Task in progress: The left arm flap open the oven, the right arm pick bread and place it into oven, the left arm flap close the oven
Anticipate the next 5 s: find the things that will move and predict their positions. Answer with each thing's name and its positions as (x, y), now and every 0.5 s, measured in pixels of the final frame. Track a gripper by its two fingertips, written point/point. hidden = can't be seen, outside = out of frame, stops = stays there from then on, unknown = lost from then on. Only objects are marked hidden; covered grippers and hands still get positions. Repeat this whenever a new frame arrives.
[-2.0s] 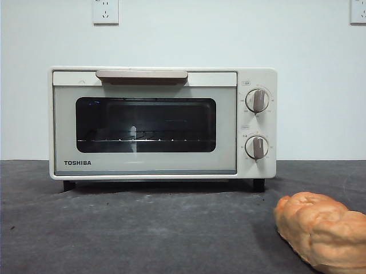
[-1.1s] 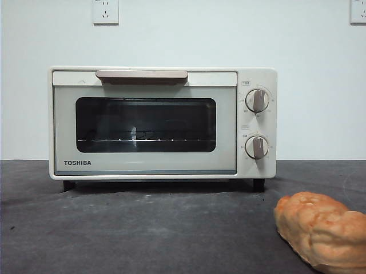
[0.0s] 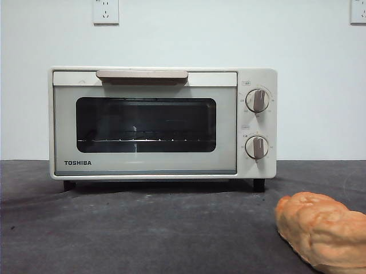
golden bread loaf: (326, 233) (326, 233) (326, 233) (326, 233) (326, 233) (326, 233) (324, 223) (319, 197) (314, 129) (316, 76) (319, 66)
left gripper: outside outside outside outside outside outside outside outside (65, 1)/(68, 0) (101, 30)/(105, 26) (123, 57)/(127, 53)
right gripper: outside outside outside (332, 103)/(365, 114) (304, 161)/(354, 169) (286, 213)/(345, 211) (285, 220)/(343, 209) (284, 188)/(336, 179) (280, 121)/(329, 112) (283, 72)/(331, 58) (286, 62)/(334, 47)

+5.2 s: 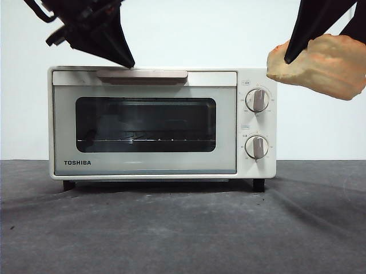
golden bread loaf: (320, 66) (320, 66) (320, 67) (320, 67) (316, 64) (257, 78) (181, 105) (162, 121) (165, 128) (166, 132) (166, 132)
oven door with glass window: (145, 122) (145, 122) (143, 123) (138, 132) (137, 172) (138, 189) stops
left gripper: (129, 68)/(134, 64) (136, 73)/(140, 70) (144, 77)/(149, 73) (138, 107)/(143, 104) (115, 95)/(121, 92) (43, 63)/(48, 59) outside outside outside outside outside
right gripper: (287, 62)/(336, 47) (287, 62)/(336, 47) (287, 63)/(335, 47) (287, 63)/(335, 47) (284, 60)/(332, 45) (231, 71)/(273, 65) (165, 94)/(197, 98) (150, 109)/(178, 116) (148, 112)/(183, 119) (151, 87)/(195, 96) (186, 14)/(230, 28)

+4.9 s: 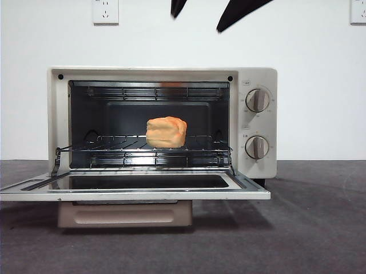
golden bread loaf: (166, 132) (166, 132) (166, 132) (166, 132) (167, 130) (170, 123) (170, 126) stops
oven door with glass window: (138, 189) (138, 189) (138, 189) (138, 189) (139, 175) (141, 141) (145, 125) stops
left gripper: outside (8, 51)/(14, 46) (3, 145)/(8, 141) (11, 199)/(15, 195) (26, 201)/(31, 197) (48, 175)/(52, 171) (57, 138)/(60, 133) (58, 117)/(61, 112) (50, 55)/(53, 51) (29, 1)/(32, 0) outside
right gripper: (174, 17)/(219, 31) (232, 0)/(273, 16) outside (257, 0)/(298, 1) (257, 0)/(298, 1) (257, 0)/(298, 1) (258, 0)/(299, 2) (260, 0)/(301, 2) (261, 0)/(303, 3) outside outside

